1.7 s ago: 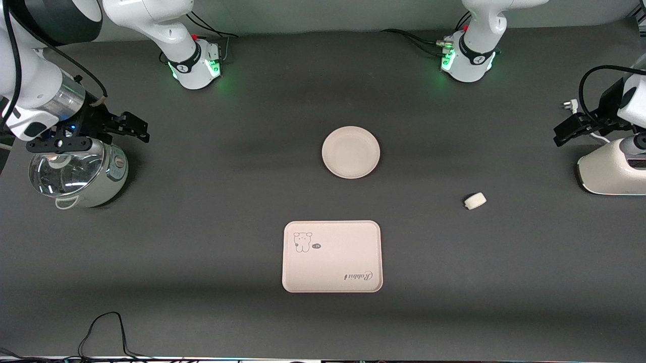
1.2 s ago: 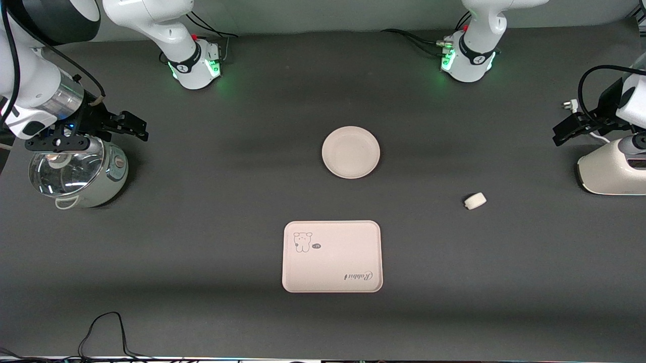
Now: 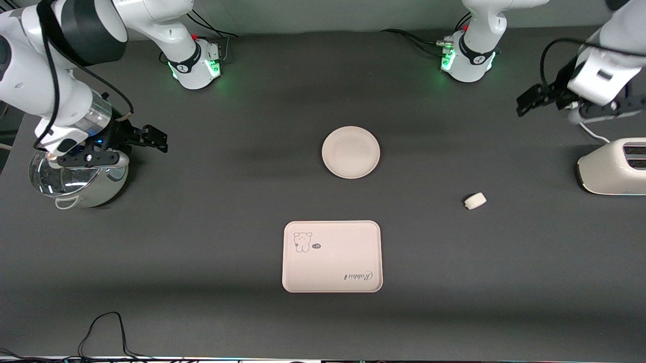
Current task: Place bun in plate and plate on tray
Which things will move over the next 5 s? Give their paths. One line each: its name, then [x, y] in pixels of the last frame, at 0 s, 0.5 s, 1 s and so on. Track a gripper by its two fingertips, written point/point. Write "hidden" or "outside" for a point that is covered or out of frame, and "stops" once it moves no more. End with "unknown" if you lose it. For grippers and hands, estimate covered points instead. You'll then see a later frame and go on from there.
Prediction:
small white bun: [475, 201] [475, 201] [475, 201] [475, 201] [476, 203] [479, 201] [516, 160] [526, 130] hidden hidden hidden
robot's left gripper: [520, 114]/[556, 108] [486, 161]/[516, 156] [468, 187]/[494, 182] [463, 198]/[488, 192] [465, 202]/[489, 196] [474, 199]/[481, 198] [506, 166]/[514, 164] [543, 115]/[553, 113] [434, 131]/[444, 128] [354, 130]/[362, 127] [347, 148]/[354, 145]
robot's right gripper: [133, 151]/[166, 149] [175, 150]/[207, 146] [208, 153]/[239, 150] [221, 148]/[252, 145] [223, 148]/[254, 145] [225, 151]/[256, 149] [239, 157]/[268, 156] [247, 156]/[276, 157] [255, 163]/[283, 164] [256, 168]/[284, 169] [257, 170]/[285, 171]

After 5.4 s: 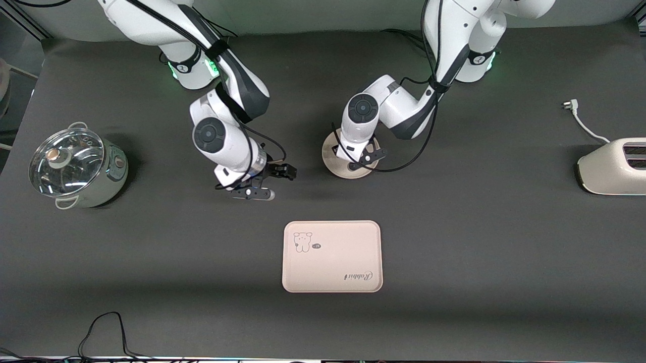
small white bun: hidden hidden [357, 153] [357, 153] [358, 154] [361, 161] [363, 177] [358, 201] [349, 229] [340, 257] [340, 267]
round cream plate: [351, 152] [351, 152] [351, 152] [351, 152] [352, 154] [354, 160] [356, 174] [350, 198] [341, 226] [332, 254] [331, 265]
robot's left gripper: [343, 154]/[358, 147] [343, 158]/[366, 146] [404, 191]/[429, 173] [492, 190]/[523, 173] [554, 163]/[590, 150] [569, 154]/[608, 143] [557, 150]/[596, 140] [556, 147]/[595, 137] [563, 139]/[602, 129] [561, 136]/[600, 125] [543, 131]/[582, 123]
robot's right gripper: [265, 176]/[291, 177] [280, 170]/[306, 170] [297, 161]/[323, 161] [313, 154]/[337, 153] [317, 157]/[330, 156] [325, 157]/[326, 157] [327, 169]/[328, 169] [306, 200]/[307, 200] [294, 238]/[296, 238] [296, 252]/[297, 252] [298, 256]/[307, 258]

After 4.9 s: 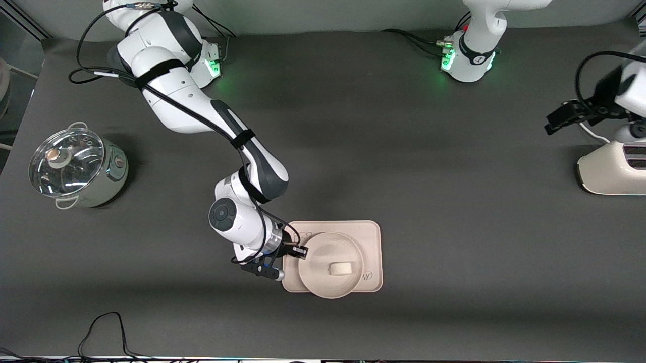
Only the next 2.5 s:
robot's left gripper: [551, 131]/[589, 123] [549, 132]/[588, 123] [556, 130]/[595, 120] [560, 127]/[600, 116] stops
robot's right gripper: [299, 254]/[304, 256] [271, 244]/[300, 242] [202, 176]/[239, 174] [133, 134]/[171, 135] [90, 127]/[127, 128] [88, 126]/[124, 128]

